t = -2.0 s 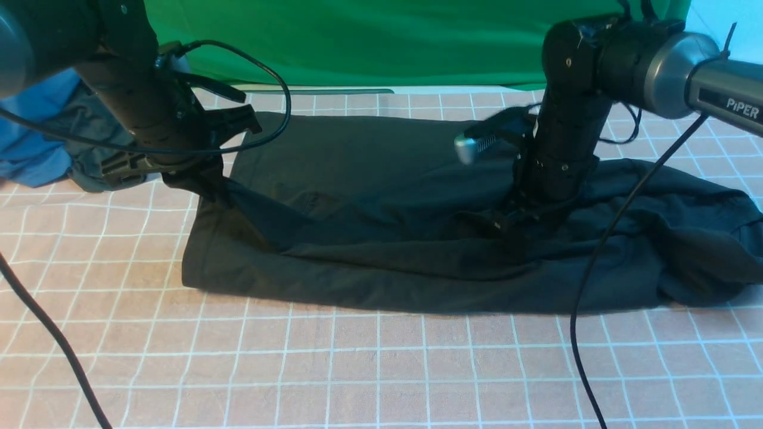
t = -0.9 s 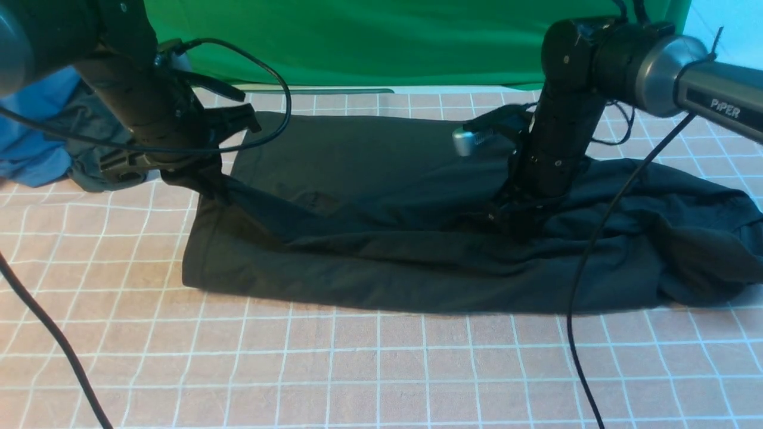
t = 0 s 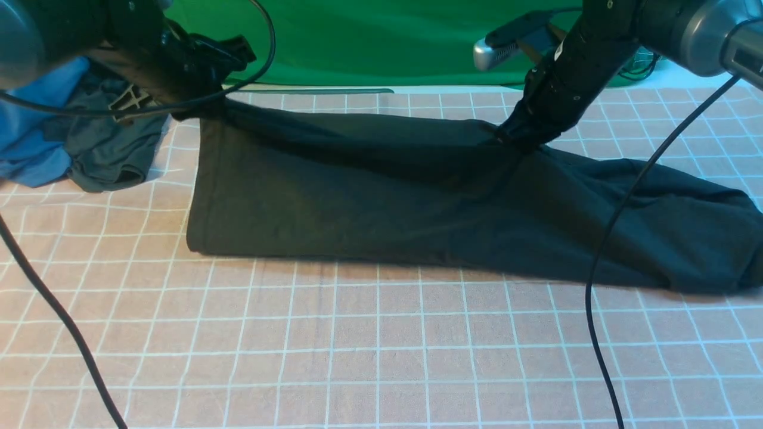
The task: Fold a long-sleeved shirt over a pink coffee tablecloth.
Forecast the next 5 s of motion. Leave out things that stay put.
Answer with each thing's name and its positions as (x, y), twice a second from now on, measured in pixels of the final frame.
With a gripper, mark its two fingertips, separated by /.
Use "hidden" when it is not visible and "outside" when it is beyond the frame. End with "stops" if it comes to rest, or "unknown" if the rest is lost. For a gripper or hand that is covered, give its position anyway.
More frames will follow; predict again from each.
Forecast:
dark long-sleeved shirt: (453, 201) (452, 187) (455, 181) (452, 185) (448, 189) (444, 193) (440, 197) (436, 201) (432, 205) (428, 211) (425, 223)
robot's left gripper: (215, 109)/(218, 108) (225, 87)/(227, 86) (246, 85)/(248, 84) (226, 93)/(255, 78) (195, 178)/(240, 169) (196, 214)/(250, 207) (230, 213)/(233, 212) (171, 189)/(175, 189) (161, 203)/(164, 203) (137, 233)/(140, 232) (66, 362)/(70, 362)
robot's right gripper: (520, 145)/(523, 143) (522, 107)/(526, 105) (510, 102)/(513, 100) (499, 87)/(520, 76) (576, 65)/(578, 63) (580, 77)/(583, 76) (607, 84)/(609, 83) (741, 216)/outside (684, 234)/(728, 238) (738, 260)/(746, 260) outside

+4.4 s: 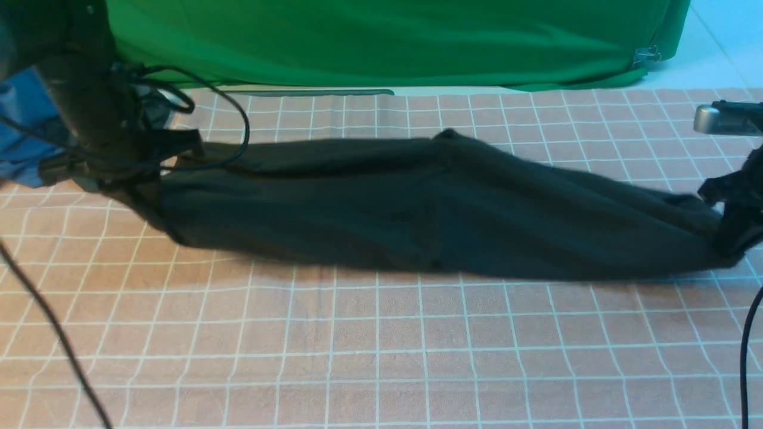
dark long-sleeved shirt: (429, 209) (426, 221) (422, 233) (419, 246) (415, 258) (412, 270) (408, 283) (405, 295) (401, 308) (398, 320) (394, 332)
robot's left gripper: (149, 213)/(152, 212) (75, 356)/(79, 355) (25, 373)/(61, 368) (121, 311)/(171, 295) (154, 302)/(185, 293) (154, 303)/(184, 293) (159, 294)/(190, 285) (276, 329)/(278, 329) (293, 269)/(294, 268) (250, 229)/(251, 229) (203, 285)/(204, 285)
robot's right gripper: (724, 251)/(731, 251) outside outside (652, 281)/(689, 272) (630, 318)/(649, 308) (675, 279)/(679, 277) (653, 259)/(680, 248) (570, 204)/(573, 202) (562, 204)/(565, 203) (560, 232)/(563, 230) (724, 274)/(731, 273)

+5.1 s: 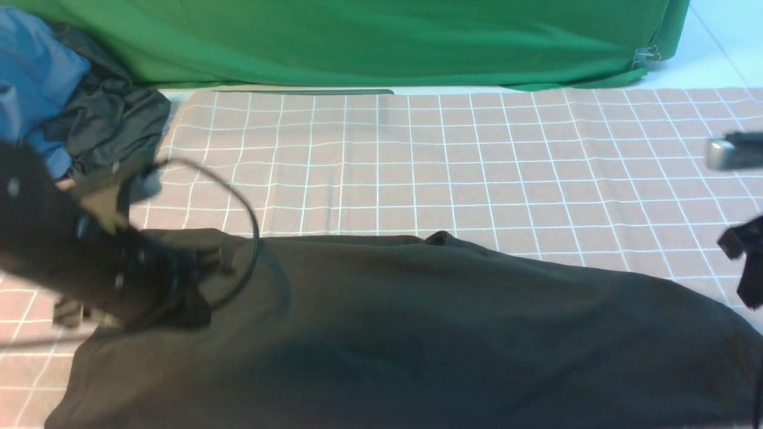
dark long-sleeved shirt: (393, 335) (393, 335) (393, 335) (393, 335) (393, 335) (395, 335) (395, 328) (386, 315) (332, 316) (308, 329) (305, 332)
robot's left gripper: (201, 314)/(202, 313) (204, 338)/(205, 338) (208, 338)/(209, 337) (207, 351)/(208, 351) (216, 376)/(218, 376) (185, 340)/(186, 340) (146, 344)/(147, 344) (144, 329)/(146, 329) (40, 249)/(42, 248) (24, 247)/(26, 247) (21, 247)/(23, 246)
robot's right gripper: (743, 297)/(758, 295) (526, 239)/(529, 238) (477, 257)/(479, 256) (645, 214)/(649, 212) (728, 342)/outside (699, 362)/(754, 363) outside (623, 168)/(634, 168) (355, 136)/(365, 135) (227, 263)/(238, 262) (177, 297)/(197, 293)

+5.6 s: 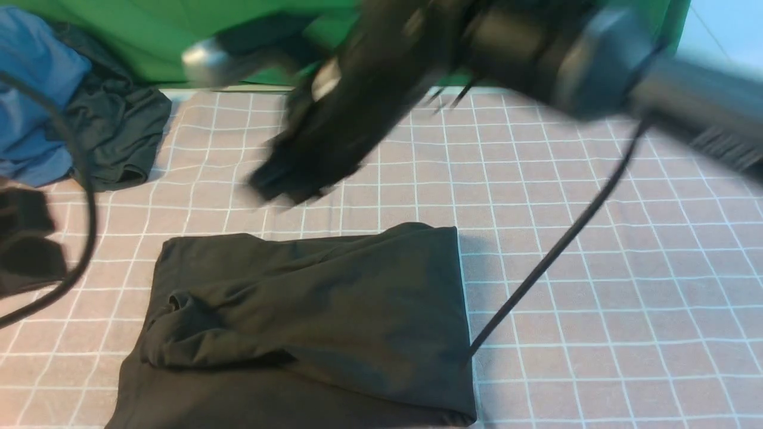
robot's left gripper: (47, 265)/(48, 264) (257, 261)/(258, 261) (229, 385)/(231, 384) (204, 348)/(206, 347) (128, 409)/(129, 408) (192, 270)/(194, 269) (210, 275)/(230, 270) (192, 302)/(241, 301) (211, 309)/(214, 309) (182, 269)/(185, 269) (160, 254)/(174, 255)
robot's right gripper: (279, 193)/(298, 181) (528, 137)/(531, 135) (516, 173)/(519, 171) (482, 178)/(485, 176) (482, 181)/(485, 179) (475, 170)/(478, 169) (469, 164)/(472, 162) (468, 162)/(471, 160) (465, 153)/(467, 151) stops

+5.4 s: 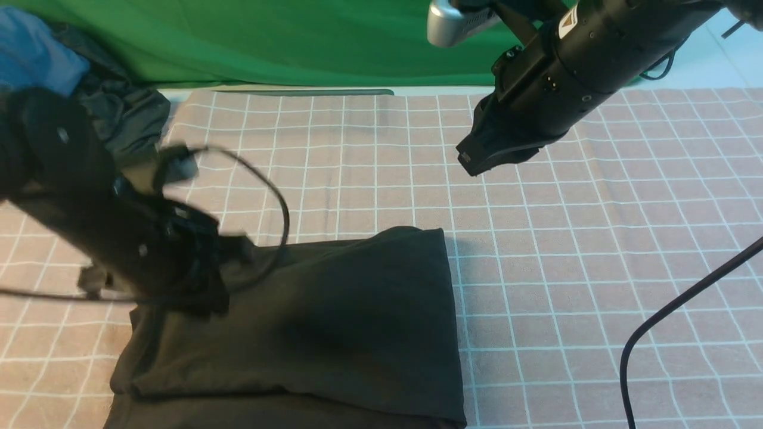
dark long-sleeved shirt: (294, 334) (294, 334) (294, 334) (301, 329) (332, 307) (353, 294) (374, 281) (391, 271) stops
robot's left gripper: (207, 308)/(220, 307) (168, 393)/(169, 393) (150, 312)/(152, 312) (139, 316)/(141, 316) (139, 322)/(141, 322) (143, 319)/(145, 319) (144, 315)/(146, 315) (130, 292)/(131, 292) (45, 322)/(46, 322) (18, 359)/(19, 359) (16, 358)/(18, 358)
robot's right gripper: (468, 162)/(470, 160) (472, 173)/(478, 170) (426, 241)/(470, 223) (418, 264)/(428, 261) (456, 217)/(465, 215) (507, 200)/(529, 196) (699, 15)/(704, 13) outside outside outside outside

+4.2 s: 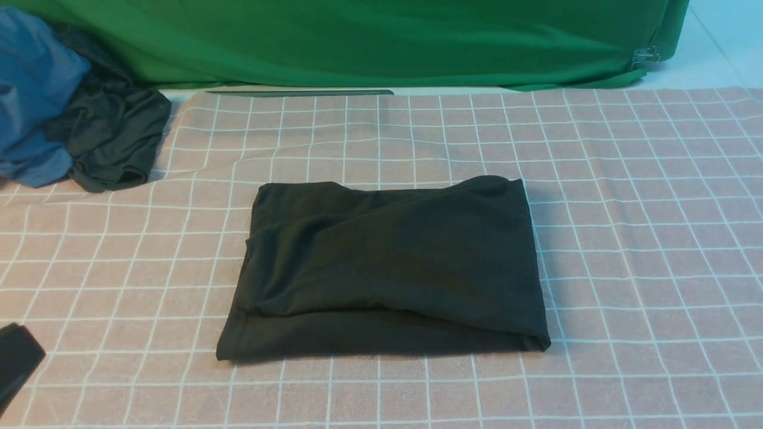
robot's left gripper: (14, 345)/(16, 345) (17, 358)/(18, 358) outside (29, 350)/(31, 350) (43, 369)/(45, 369) stops

